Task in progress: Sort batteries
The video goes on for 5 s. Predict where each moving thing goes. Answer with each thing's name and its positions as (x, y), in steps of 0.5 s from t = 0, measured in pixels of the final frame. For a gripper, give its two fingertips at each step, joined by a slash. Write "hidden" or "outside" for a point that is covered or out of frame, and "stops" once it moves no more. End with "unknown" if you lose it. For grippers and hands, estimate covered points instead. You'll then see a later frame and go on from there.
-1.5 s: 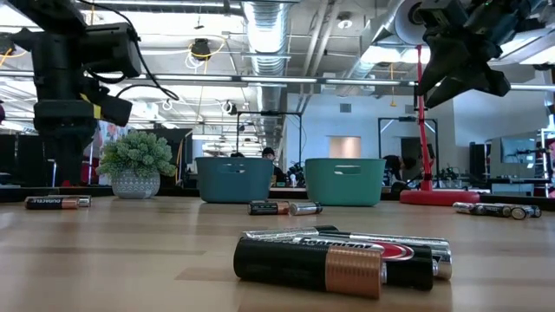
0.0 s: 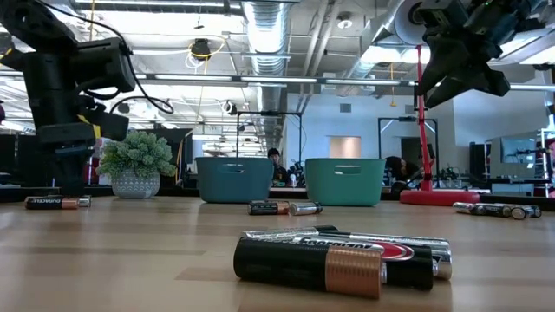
silver Energizer battery: (69, 199) (79, 189) (88, 178) (147, 139) (221, 94) hidden hidden hidden hidden hidden hidden
robot's left gripper: (80, 200)/(80, 201) (72, 210)/(72, 212) (78, 199)/(79, 200) (157, 117)/(159, 116) (243, 108)/(245, 107) (245, 171)/(247, 170) (240, 186)/(242, 186) (239, 186)/(245, 186) (242, 140)/(248, 139) (228, 90)/(235, 85) (202, 108)/(209, 102)
robot's right gripper: (417, 95)/(428, 107) (417, 95)/(428, 107) (417, 95)/(427, 106) (417, 95)/(428, 106) (424, 90)/(433, 103) (426, 89)/(435, 102) (421, 94)/(431, 106) (421, 95)/(432, 107) (424, 97)/(434, 108) (459, 122)/(473, 129) (470, 145)/(484, 149)

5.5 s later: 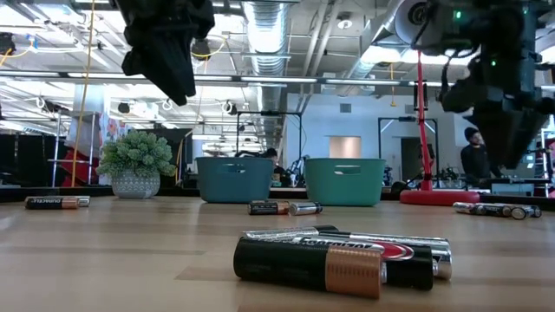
silver Energizer battery: (525, 211) (525, 211) (525, 211) (525, 211) (518, 192) (437, 100) (305, 91) hidden hidden hidden hidden
robot's left gripper: (185, 104)/(193, 97) (184, 101)/(193, 94) (190, 102)/(199, 94) (198, 98)/(207, 89) (201, 97)/(205, 90) (195, 115)/(197, 113) (176, 120)/(178, 116) (166, 123)/(169, 119) (163, 128)/(165, 125) (164, 129)/(167, 127) (165, 130)/(168, 129)
robot's right gripper: (502, 171)/(516, 170) (514, 201)/(529, 202) (526, 214)/(541, 214) (541, 226)/(547, 225) (526, 191)/(529, 191) (434, 99)/(436, 100) (300, 99)/(301, 100) (250, 153)/(251, 154) (256, 181)/(259, 182) (252, 176)/(260, 178) (274, 98)/(281, 102)

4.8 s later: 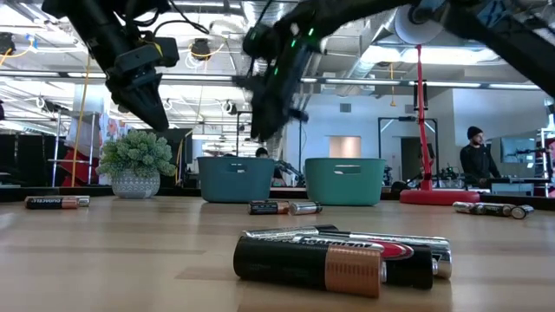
silver Energizer battery: (68, 202) (68, 202) (68, 202) (68, 202) (66, 201) (85, 189) (117, 170) (149, 150) (192, 152) (234, 153) hidden
robot's left gripper: (165, 130)/(168, 128) (165, 130)/(167, 129) (120, 150)/(121, 150) (98, 182)/(96, 184) (83, 199)/(79, 203) (65, 213)/(62, 216) (83, 205)/(82, 206) (157, 151)/(158, 151) (221, 99)/(222, 98) (252, 140)/(253, 140) (242, 178)/(245, 178)
robot's right gripper: (254, 136)/(262, 139) (318, 96)/(325, 100) (410, 103)/(420, 109) (428, 112)/(438, 118) (429, 113)/(439, 119) (430, 113)/(440, 119) (432, 112)/(441, 118) (471, 99)/(479, 107) (514, 126)/(524, 134) (493, 127)/(507, 136) (473, 132)/(489, 140)

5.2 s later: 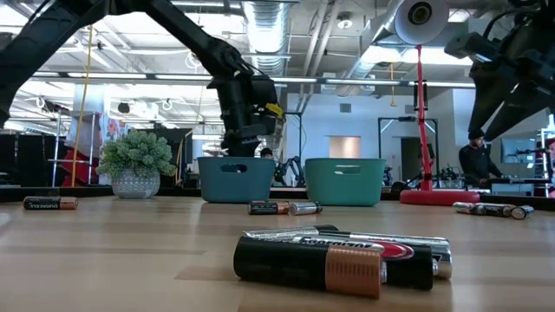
robot's left gripper: (246, 176)/(249, 176) (250, 145)/(253, 144) (244, 124)/(248, 121) (176, 102)/(182, 98) (86, 159)/(84, 159) (62, 189)/(57, 190) (62, 195)/(55, 196) (66, 195)/(60, 197) (79, 191)/(76, 193) (79, 192)/(76, 192) (59, 211)/(54, 213)
robot's right gripper: (469, 133)/(485, 141) (469, 134)/(484, 141) (482, 136)/(496, 143) (503, 134)/(514, 141) (508, 133)/(518, 140) stops

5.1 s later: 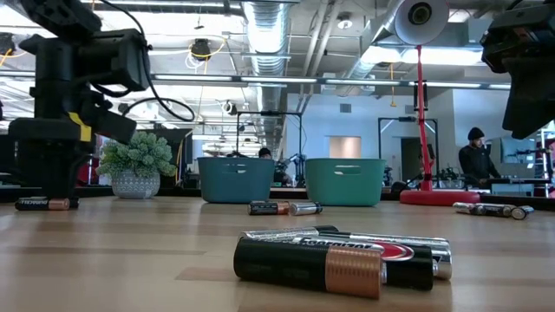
black and copper Duracell battery: (54, 203) (89, 189) (212, 95) (296, 135) hidden hidden hidden hidden hidden hidden hidden
black and copper Duracell battery: (43, 205) (42, 205) (44, 204) (48, 203) (53, 202) stops
robot's left gripper: (54, 214)/(49, 217) (102, 187)/(102, 187) (224, 84)/(225, 84) (317, 119)/(318, 119) (335, 177)/(336, 177) (337, 180)/(340, 179) (336, 148)/(342, 145) (292, 107)/(299, 100) (203, 111)/(208, 104) (135, 147)/(131, 143) (86, 166)/(79, 164)
robot's right gripper: (507, 130)/(517, 138) (507, 130)/(517, 138) (497, 130)/(509, 138) (489, 131)/(503, 139) (483, 133)/(498, 140) stops

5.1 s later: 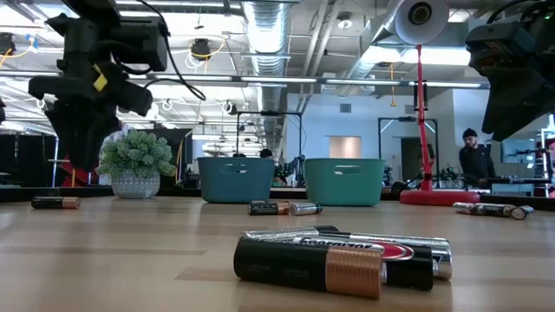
black and copper Duracell battery: (55, 203) (55, 203) (58, 203) (101, 199) (258, 107) hidden hidden hidden hidden hidden hidden
robot's left gripper: (85, 169)/(77, 168) (70, 187)/(57, 187) (46, 215)/(32, 218) (101, 203)/(98, 203) (262, 111)/(262, 111) (326, 145)/(327, 145) (336, 175)/(339, 174) (328, 162)/(335, 160) (316, 103)/(324, 97) (298, 77)/(307, 67) (224, 67)/(235, 52)
robot's right gripper: (485, 133)/(496, 140) (484, 132)/(495, 139) (484, 132)/(495, 139) (484, 132)/(495, 139) (481, 131)/(493, 138) (480, 130)/(494, 138) (480, 131)/(495, 139) (494, 139)/(511, 146) (508, 167)/(524, 171) (500, 178)/(514, 180) (490, 185)/(500, 187)

